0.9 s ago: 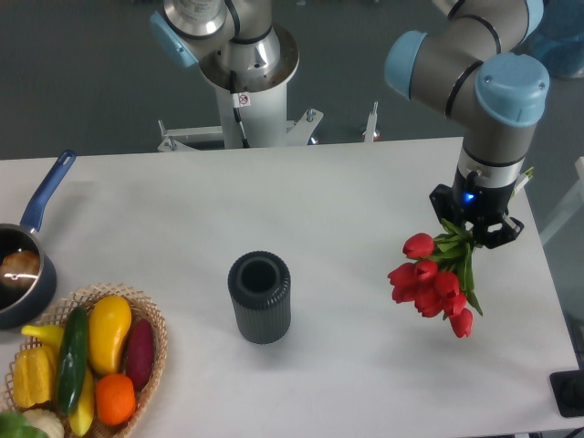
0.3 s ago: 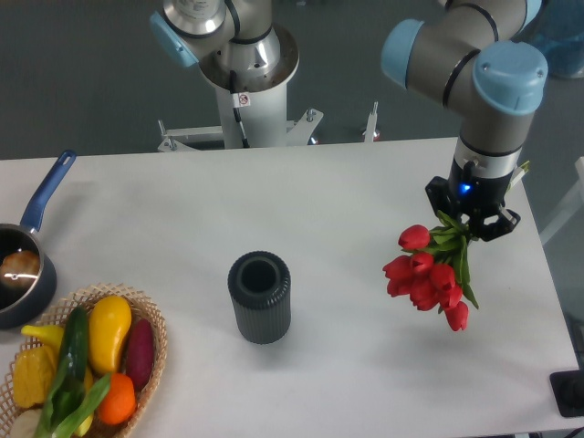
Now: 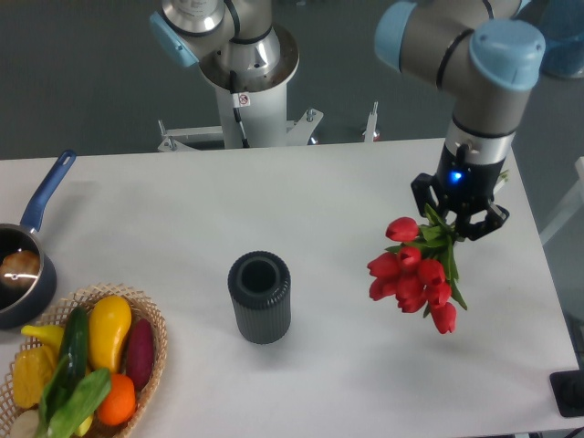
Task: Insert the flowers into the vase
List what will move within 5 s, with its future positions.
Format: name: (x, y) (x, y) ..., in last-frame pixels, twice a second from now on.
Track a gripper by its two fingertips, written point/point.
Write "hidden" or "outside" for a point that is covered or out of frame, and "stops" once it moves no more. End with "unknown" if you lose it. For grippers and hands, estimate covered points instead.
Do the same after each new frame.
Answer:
red tulip bouquet: (420, 266) (376, 224) (341, 181) (319, 170) (297, 159) (274, 161) (258, 168) (252, 177) (252, 195) (252, 212) (255, 226)
gripper: (448, 241)/(448, 241) (397, 223)/(397, 223) (351, 205)/(351, 205) (317, 184)/(317, 184) (292, 179)/(292, 179) (273, 214)/(273, 214) (253, 209)/(253, 209) (250, 223)/(250, 223) (252, 236)/(252, 236) (252, 246)/(252, 246) (253, 257)/(253, 257)

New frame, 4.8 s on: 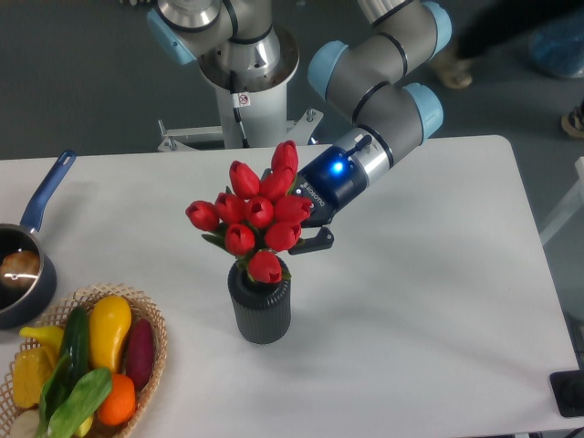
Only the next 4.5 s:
red tulip bouquet: (254, 221) (257, 232) (260, 244) (262, 252) (264, 256) stops
dark ribbed vase: (260, 297) (260, 297) (260, 297) (260, 297) (260, 297) (260, 297) (267, 304) stops
gripper: (251, 251)/(251, 251) (256, 262)/(256, 262) (261, 270)/(261, 270) (262, 276)/(262, 276) (265, 277)/(265, 277) (269, 282)/(260, 272) (292, 292)/(254, 249) (298, 292)/(259, 250) (318, 282)/(278, 243) (381, 263)/(335, 231)

